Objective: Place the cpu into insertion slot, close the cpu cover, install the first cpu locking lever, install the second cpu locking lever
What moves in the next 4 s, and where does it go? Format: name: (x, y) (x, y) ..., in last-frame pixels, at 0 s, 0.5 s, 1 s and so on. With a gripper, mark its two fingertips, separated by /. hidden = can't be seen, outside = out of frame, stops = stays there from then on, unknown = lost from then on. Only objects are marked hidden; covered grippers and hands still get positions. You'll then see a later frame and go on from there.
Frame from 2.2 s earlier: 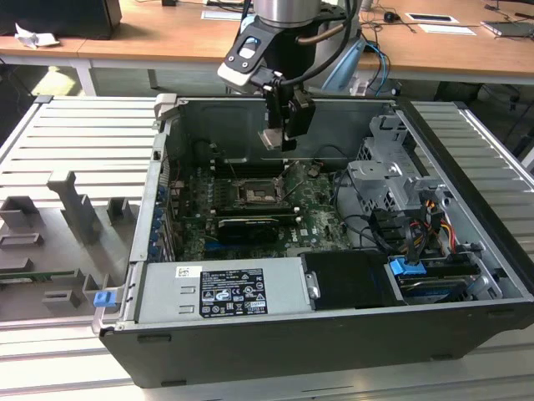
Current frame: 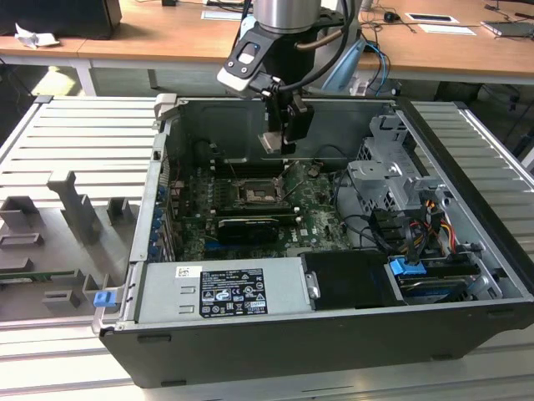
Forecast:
silver CPU chip: (275, 141) (275, 143) (275, 144) (275, 145) (274, 146) (272, 148) stops
gripper: (286, 155)/(276, 137) (286, 156)/(276, 138) (286, 157)/(276, 139) (286, 159)/(275, 141) (285, 161)/(275, 143) (281, 162)/(272, 144) stops

